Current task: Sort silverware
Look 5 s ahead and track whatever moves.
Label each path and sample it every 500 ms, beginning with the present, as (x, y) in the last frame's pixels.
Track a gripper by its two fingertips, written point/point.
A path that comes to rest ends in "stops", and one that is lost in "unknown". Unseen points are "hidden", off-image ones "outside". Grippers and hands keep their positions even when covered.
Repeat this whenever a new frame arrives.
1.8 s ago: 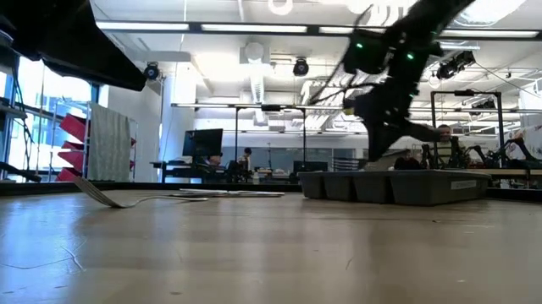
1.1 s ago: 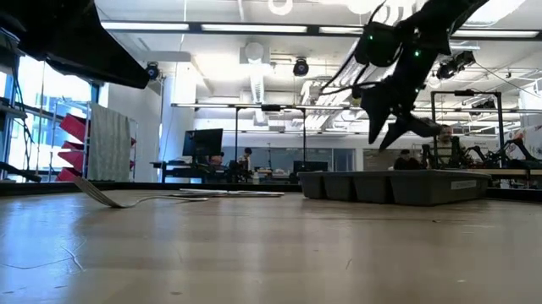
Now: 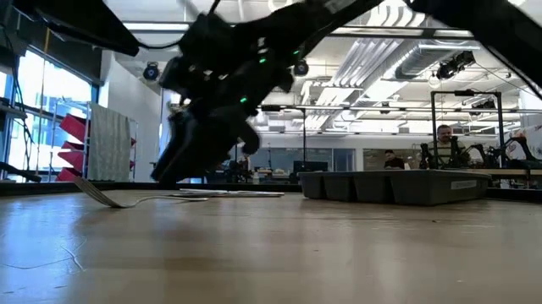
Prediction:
silver fork: (135, 197) (142, 198) (235, 155) (368, 135) hidden hidden hidden hidden hidden hidden hidden
robot's left gripper: (141, 51)/(141, 46) (135, 47)/(134, 42) (124, 36)/(122, 29) (126, 40)/(125, 34) (138, 54)/(139, 49) (133, 60)/(134, 54) (160, 103)/(164, 102) (218, 130)/(219, 129) (215, 185)/(218, 188) (208, 200)/(211, 204) (215, 173)/(216, 173)
robot's right gripper: (161, 181)/(154, 176) (161, 212)/(159, 212) (259, 154)/(258, 154) (371, 133)/(371, 133) (389, 168)/(388, 168) (391, 165)/(382, 161) (310, 76)/(304, 83) (268, 76)/(268, 81) (269, 134)/(270, 133) (269, 135)/(269, 133) (273, 142)/(272, 139)

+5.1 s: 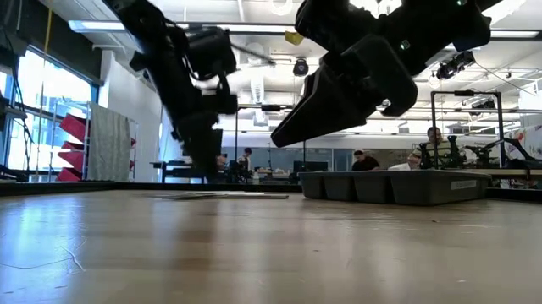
silver table knife: (237, 196) (237, 196) (230, 194) (225, 197) (225, 197) (229, 201) (234, 206) (240, 209) (253, 210) (267, 210) (260, 204)
robot's left gripper: (215, 177)/(217, 178) (196, 206)/(200, 211) (194, 197)/(194, 197) (196, 187)/(196, 187) (224, 181)/(226, 184) (229, 198)/(229, 197) (229, 186)/(229, 186) (223, 213)/(223, 213) (242, 207)/(242, 207) (260, 240)/(260, 240) (271, 239)/(271, 240)
robot's right gripper: (273, 142)/(272, 140) (274, 143)/(272, 141) (273, 143)/(272, 141) (269, 142)/(269, 140) (267, 144)/(268, 142) (268, 145)/(269, 143) (280, 178)/(276, 179) (277, 204)/(284, 209) (264, 188)/(271, 196) (278, 211)/(284, 224) (273, 228)/(278, 241)

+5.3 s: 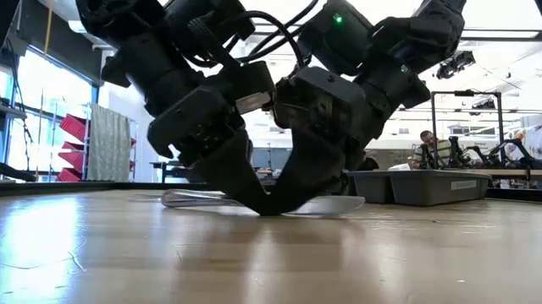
silver table knife: (263, 202) (257, 202) (286, 131) (292, 92) (281, 75) (255, 86) (207, 142) (194, 135) (206, 151) (226, 171) (224, 171)
robot's left gripper: (267, 229)/(267, 229) (219, 143)/(219, 143) (209, 108)/(210, 106) (246, 111)/(250, 101) (262, 66)/(264, 52) (273, 58)/(273, 52) (251, 117)/(251, 114) (252, 102)/(252, 102) (291, 139)/(291, 139) (327, 175)/(327, 175) (326, 177)/(326, 177)
robot's right gripper: (291, 250)/(292, 251) (284, 224)/(284, 224) (286, 102)/(286, 102) (282, 71)/(282, 71) (282, 70)/(282, 70) (280, 71)/(280, 71) (285, 92)/(286, 101) (269, 61)/(274, 68) (306, 101)/(295, 102) (342, 136)/(328, 136) (318, 142)/(320, 150)

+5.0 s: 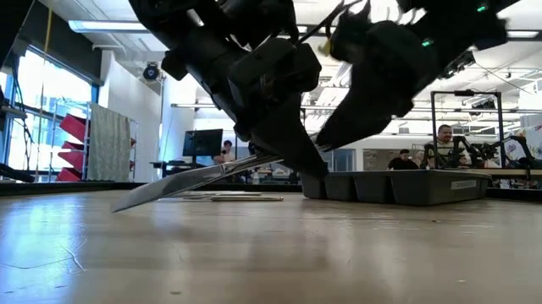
silver table knife: (224, 171) (224, 171) (223, 173) (234, 177) (251, 182) (268, 188) (278, 195) (279, 201) (302, 179) (352, 123) hidden
robot's left gripper: (326, 177)/(326, 177) (326, 177)/(326, 177) (326, 177)/(326, 177) (326, 177)/(326, 177) (256, 189)/(253, 186) (226, 202)/(224, 205) (224, 212)/(224, 212) (233, 210)/(233, 210) (243, 206)/(243, 206) (220, 74)/(220, 74) (217, 79)/(218, 80)
robot's right gripper: (318, 142)/(320, 150) (312, 135)/(312, 141) (309, 146)/(309, 152) (316, 158)/(316, 158) (366, 195)/(366, 195) (371, 195)/(371, 195) (345, 172)/(338, 174) (291, 189)/(288, 188) (284, 213)/(283, 213) (335, 126)/(335, 126) (410, 128)/(410, 128)

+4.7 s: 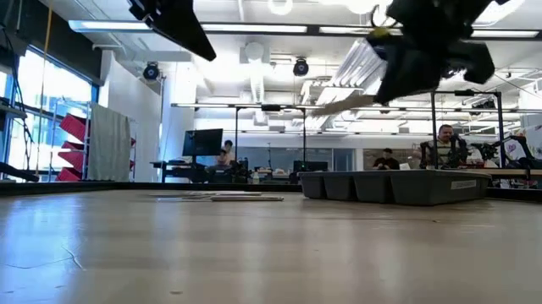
silver table knife: (220, 198) (220, 198) (220, 198) (220, 198) (220, 198) (254, 203) (339, 215) (407, 224) (408, 223) stops
robot's left gripper: (216, 59)/(216, 59) (218, 87)/(218, 87) (217, 88)/(218, 89) (207, 98)/(207, 99) (182, 149)/(183, 150) (181, 202)/(181, 205) (206, 162)/(206, 162) (212, 163)/(212, 163) (247, 163)/(247, 163) (331, 227)/(331, 227) (376, 271)/(376, 271)
robot's right gripper: (376, 103)/(376, 103) (417, 144)/(417, 144) (419, 171)/(411, 169) (426, 169)/(406, 164) (382, 155)/(370, 152) (319, 62)/(309, 70) (327, 139)/(319, 146) (364, 202)/(355, 211) (361, 149)/(358, 165) (510, 209)/(499, 234) (436, 216)/(435, 252)

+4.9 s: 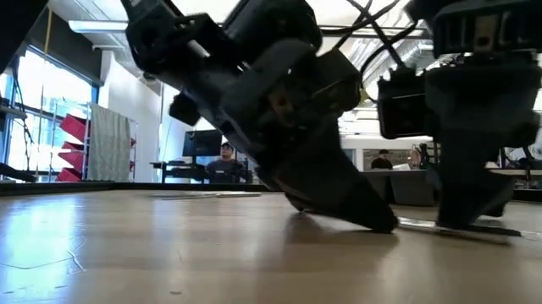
silver table knife: (411, 223) (404, 212) (395, 211) (395, 211) (393, 216) (428, 215) (399, 219) (376, 222) (373, 221) (369, 220) (378, 220)
robot's left gripper: (372, 275)/(372, 275) (380, 259)/(380, 259) (381, 258)/(381, 258) (386, 255)/(387, 254) (392, 220)/(394, 216) (400, 209)/(402, 206) (401, 188)/(403, 184) (316, 151)/(315, 149) (287, 212)/(276, 213) (269, 232)/(266, 233) (268, 233)/(268, 233)
robot's right gripper: (447, 217)/(446, 255) (384, 199)/(383, 227) (382, 204)/(380, 225) (383, 204)/(381, 226) (385, 202)/(392, 235) (377, 209)/(385, 236) (390, 227)/(390, 233) (393, 232)/(393, 232) (390, 226)/(390, 226) (388, 224)/(388, 224) (399, 210)/(398, 211)

